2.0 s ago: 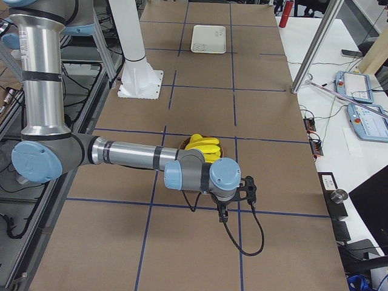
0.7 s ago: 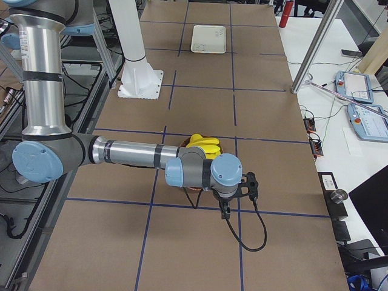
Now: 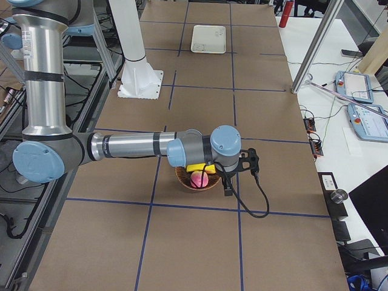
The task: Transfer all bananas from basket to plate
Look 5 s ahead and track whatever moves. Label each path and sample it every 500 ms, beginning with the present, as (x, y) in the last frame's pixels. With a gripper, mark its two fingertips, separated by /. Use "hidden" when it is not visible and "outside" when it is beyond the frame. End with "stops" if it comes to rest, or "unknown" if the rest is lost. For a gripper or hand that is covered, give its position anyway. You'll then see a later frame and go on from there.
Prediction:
robot's right gripper: (224, 168)/(227, 189) (216, 132)/(219, 149) (209, 123)/(211, 135) (202, 127)/(206, 136) (198, 134)/(201, 141) (195, 136)/(199, 143) (195, 138)/(198, 145) stops

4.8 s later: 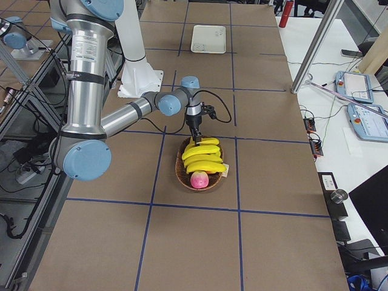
yellow banana: (202, 143) (204, 143) (206, 131) (208, 119) (212, 100) (213, 83) (210, 71) (208, 59) (205, 51) (203, 48) (202, 48)
robot's left gripper: outside outside outside outside outside (222, 1)/(221, 1) (227, 21)/(229, 20) (220, 33)/(225, 27) (208, 44)/(213, 37) (205, 47)/(209, 40) (202, 51)/(206, 45)
robot's right gripper: (195, 141)/(197, 146) (196, 141)/(198, 145) (199, 135)/(201, 140) (202, 118)/(203, 124) (206, 96)/(208, 103) (208, 74)/(208, 81) (206, 61)/(206, 68) (200, 55)/(201, 62) (196, 47)/(196, 53) (194, 45)/(195, 51) (193, 44)/(194, 51)

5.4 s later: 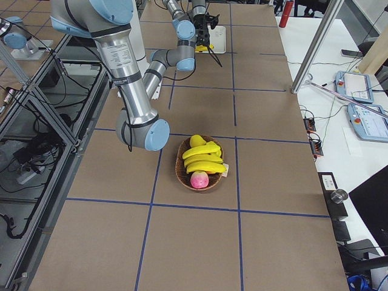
yellow banana: (202, 48) (203, 48) (204, 48) (206, 42) (208, 35) (211, 28) (213, 25) (214, 24) (213, 27) stops
robot's left gripper: (201, 52)/(205, 46) (202, 52)/(203, 49) (204, 52)/(205, 50) (214, 49)/(215, 48) (210, 38)/(211, 39) (216, 29)/(217, 31) (219, 24)/(220, 26) (218, 24)/(219, 27) stops
robot's right gripper: (192, 44)/(193, 51) (191, 43)/(193, 52) (191, 38)/(193, 54) (195, 38)/(197, 54) (200, 42)/(202, 58) (201, 44)/(203, 61) (201, 44)/(203, 61) (201, 46)/(203, 62) (201, 46)/(203, 62) (201, 47)/(203, 63) (208, 68)/(208, 84)

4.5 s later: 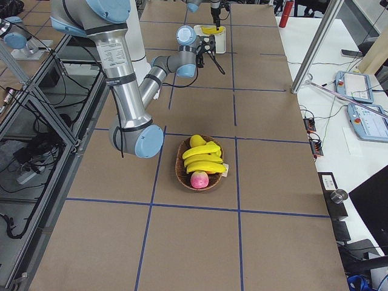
yellow banana: (201, 151) (201, 151) (201, 151) (201, 151) (201, 151) (201, 151) (201, 151) (201, 151) (201, 151) (203, 144) (210, 121)
robot's left gripper: (215, 24)/(217, 30) (217, 24)/(219, 29) (219, 29)/(222, 33) (215, 40)/(218, 43) (212, 45)/(215, 48) (209, 48)/(212, 51) stops
robot's right gripper: (202, 48)/(203, 64) (208, 69)/(208, 85) (205, 101)/(206, 117) (199, 117)/(200, 133) (198, 131)/(198, 146) (198, 138)/(198, 154) (198, 140)/(199, 155) (197, 142)/(198, 155) (197, 144)/(197, 155) (197, 146)/(198, 152) (201, 132)/(201, 139)

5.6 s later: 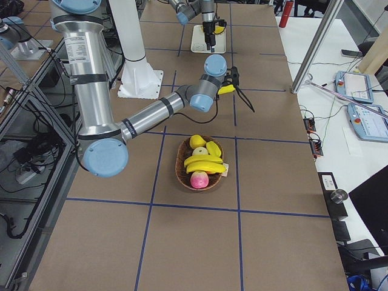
yellow banana: (218, 92) (213, 77) (208, 63) (204, 56) (203, 55) (202, 54) (202, 52) (205, 48) (208, 44) (209, 38) (209, 33)
robot's left gripper: (209, 51)/(213, 53) (210, 50)/(215, 48) (207, 52)/(212, 47) (206, 52)/(211, 47) (203, 55)/(208, 50) (202, 56)/(205, 53) (203, 57)/(204, 55) (206, 58)/(208, 57) (212, 50)/(214, 51) (214, 37)/(215, 40) (213, 33)/(214, 35)
robot's right gripper: (213, 88)/(214, 95) (209, 68)/(209, 74) (203, 56)/(203, 63) (195, 52)/(196, 58) (193, 51)/(194, 57) (193, 50)/(194, 57) (193, 46)/(194, 59) (193, 44)/(194, 60) (199, 52)/(199, 68) (202, 60)/(202, 76) (206, 72)/(206, 87)

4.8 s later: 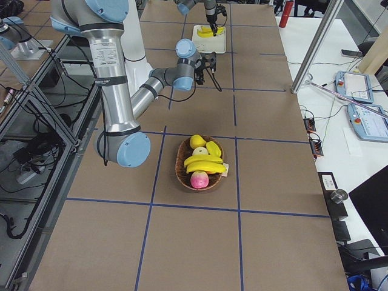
robot's left gripper: (213, 33)/(215, 36) (213, 33)/(214, 35) (215, 30)/(216, 33) (216, 28)/(219, 36) (215, 32)/(218, 37) (212, 40)/(216, 44) (210, 43)/(214, 47) stops
robot's right gripper: (204, 66)/(203, 82) (210, 84)/(210, 99) (215, 97)/(215, 112) (215, 107)/(216, 123) (211, 120)/(213, 136) (204, 139)/(206, 155) (202, 150)/(204, 164) (199, 152)/(201, 164) (197, 152)/(199, 161) stops

